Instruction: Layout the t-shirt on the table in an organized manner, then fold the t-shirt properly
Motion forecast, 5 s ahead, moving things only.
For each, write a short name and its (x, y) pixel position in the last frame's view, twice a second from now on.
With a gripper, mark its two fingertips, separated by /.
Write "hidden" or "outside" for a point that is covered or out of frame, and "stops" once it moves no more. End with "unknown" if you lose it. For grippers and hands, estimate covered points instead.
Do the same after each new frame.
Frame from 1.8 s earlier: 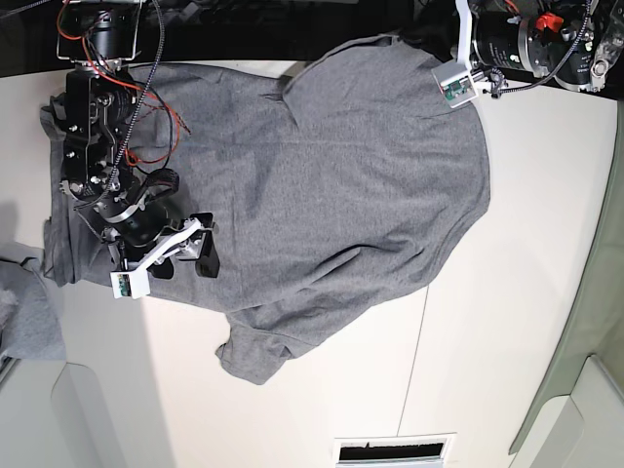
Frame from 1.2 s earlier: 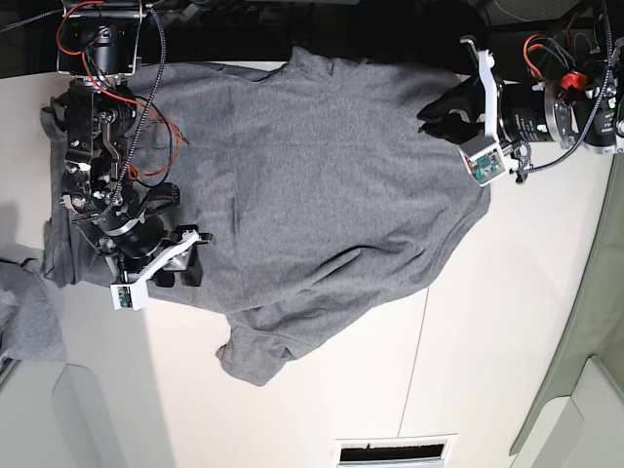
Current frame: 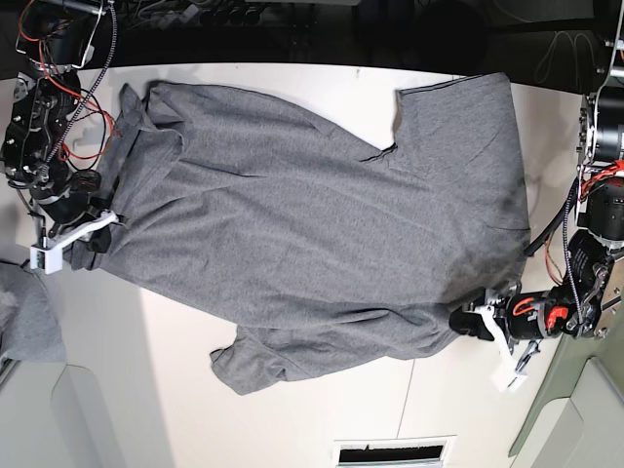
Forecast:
grey t-shirt: (322, 224) (322, 224) (322, 224) (322, 224) (361, 241) (411, 245) (408, 240) (406, 237) (406, 249) (406, 259) (399, 246)
robot's left gripper: (452, 327)/(443, 325) (295, 207)/(280, 183) (203, 145)/(191, 114) (274, 150)/(265, 133) (398, 175)/(390, 159) (435, 179)/(427, 160) (463, 146)/(452, 127) (452, 127)/(431, 110) (442, 118)/(441, 118) (419, 157)/(418, 156) (410, 96)/(409, 94)
robot's right gripper: (106, 254)/(105, 254) (58, 251)/(43, 242) (51, 232)/(36, 222) (117, 244)/(117, 243) (182, 292)/(181, 292) (200, 250)/(185, 250) (215, 206)/(201, 206) (264, 186)/(243, 191) (272, 220)/(270, 221) (245, 302)/(219, 305) (189, 287)/(158, 290)

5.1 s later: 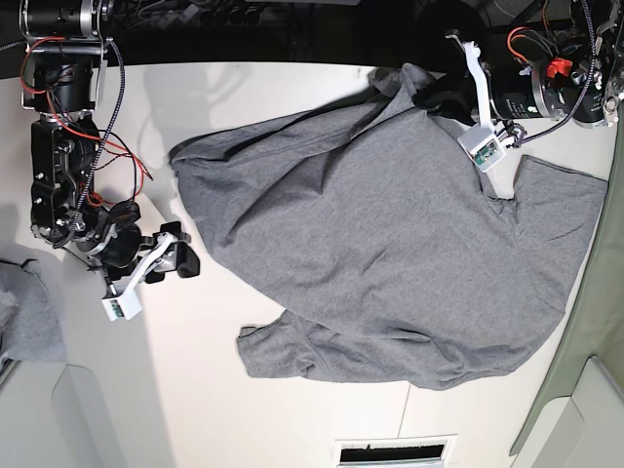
grey t-shirt: (397, 243) (397, 239) (374, 235) (350, 232) (351, 220) (350, 215) (347, 215) (338, 211) (335, 213) (341, 221) (348, 229)
robot's left gripper: (411, 99)/(410, 97) (431, 112)/(430, 110) (458, 152)/(456, 150) (458, 151)/(456, 149) (452, 70)/(449, 67) (499, 123)/(478, 100) (499, 221)/(481, 210) (470, 259)/(457, 252) (430, 302)/(418, 293) (347, 155)/(336, 141) (423, 194)/(411, 183)
robot's right gripper: (198, 278)/(168, 282) (237, 228)/(235, 228) (164, 328)/(139, 331) (169, 245)/(135, 247) (178, 288)/(178, 288) (224, 314)/(215, 316) (202, 234)/(201, 234) (172, 167)/(172, 168) (197, 310)/(197, 310) (244, 290)/(244, 290) (196, 259)/(196, 259)

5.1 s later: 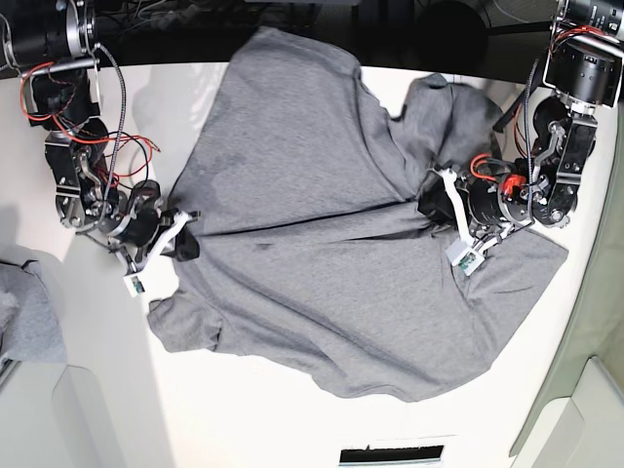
grey t-shirt: (349, 230) (349, 228) (346, 224) (345, 221) (349, 216) (348, 216) (333, 214) (321, 209) (318, 199) stops
robot's left gripper: (427, 207)/(415, 197) (419, 247)/(407, 236) (441, 214)/(430, 201) (490, 185)/(478, 174) (519, 247)/(506, 236) (508, 270)/(496, 258) (482, 136)/(472, 124) (487, 139)/(477, 126) (527, 181)/(517, 169) (512, 215)/(500, 205) (537, 237)/(524, 229)
robot's right gripper: (200, 247)/(199, 247) (232, 190)/(232, 190) (217, 302)/(217, 302) (182, 250)/(182, 250) (176, 175)/(176, 175) (212, 329)/(212, 329) (225, 275)/(225, 275) (161, 222)/(161, 222) (132, 253)/(132, 253) (175, 260)/(174, 260) (144, 250)/(144, 250)

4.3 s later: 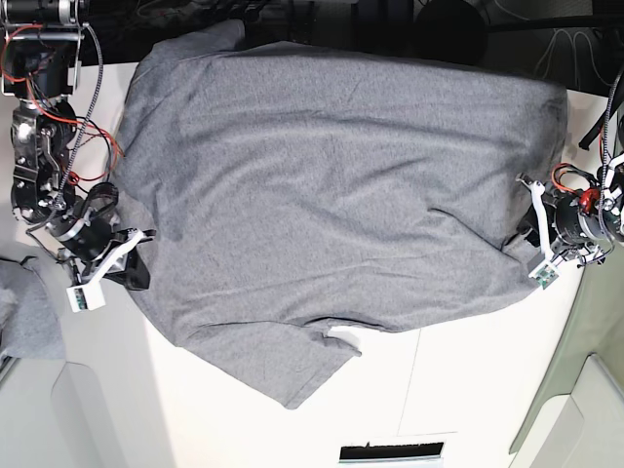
robot's left gripper: (519, 237)/(507, 226) (534, 217)/(521, 210) (499, 270)/(485, 263) (475, 267)/(463, 257) (469, 172)/(458, 161) (478, 187)/(467, 175) (483, 189)/(472, 178) (483, 190)/(472, 179) (478, 198)/(467, 185) (482, 123)/(471, 108) (473, 171)/(461, 160)
robot's right gripper: (151, 289)/(151, 289) (158, 251)/(157, 251) (127, 255)/(126, 255) (53, 252)/(53, 252) (75, 175)/(61, 168) (122, 187)/(121, 187) (62, 253)/(48, 250) (79, 225)/(55, 219) (128, 204)/(128, 204) (114, 143)/(114, 143) (109, 166)/(109, 166)

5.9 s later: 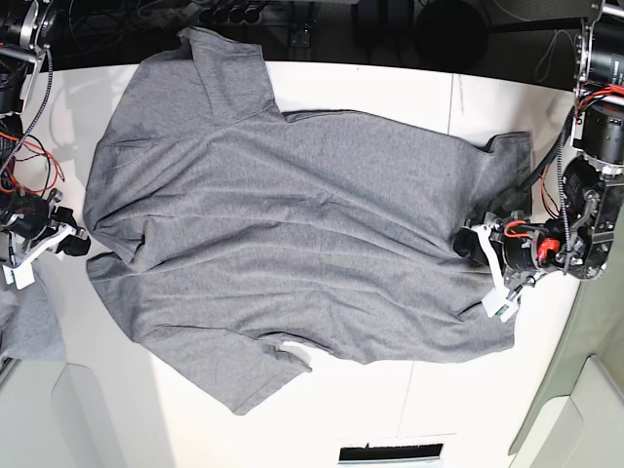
robot's left gripper: (460, 256)/(448, 249) (494, 190)/(483, 179) (511, 172)/(500, 160) (521, 161)/(510, 150) (511, 145)/(498, 129) (558, 161)/(534, 145) (532, 151)/(507, 137) (547, 152)/(521, 142) (550, 136)/(526, 132) (486, 117)/(481, 115) (509, 140)/(507, 138)
robot's right gripper: (86, 257)/(86, 257) (103, 184)/(103, 184) (98, 160)/(98, 160) (65, 215)/(65, 215) (45, 163)/(45, 163) (68, 121)/(62, 119) (89, 111)/(72, 113) (160, 95)/(143, 98) (179, 95)/(162, 97) (169, 96)/(168, 96) (139, 99)/(138, 99)

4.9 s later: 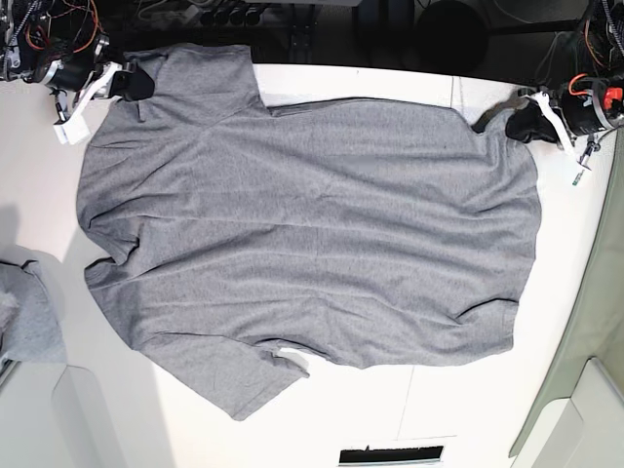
grey t-shirt: (291, 224) (291, 209) (291, 214) (292, 232) (293, 250) (293, 250) (293, 250) (293, 250) (293, 250) (289, 232) (282, 200)
robot's left gripper: (504, 134)/(502, 133) (523, 116)/(521, 114) (535, 109)/(533, 107) (552, 166)/(550, 165) (542, 187)/(540, 186) (546, 183)/(528, 179) (568, 188)/(549, 188) (560, 164)/(538, 167) (541, 174)/(518, 178) (531, 165)/(529, 165) (525, 121)/(523, 120)
robot's right gripper: (148, 97)/(147, 97) (126, 76)/(125, 76) (101, 61)/(100, 62) (94, 131)/(93, 131) (131, 195)/(129, 196) (139, 203)/(114, 206) (70, 174)/(47, 169) (115, 162)/(95, 154) (138, 184)/(120, 175) (119, 157)/(117, 157) (89, 102)/(88, 102)

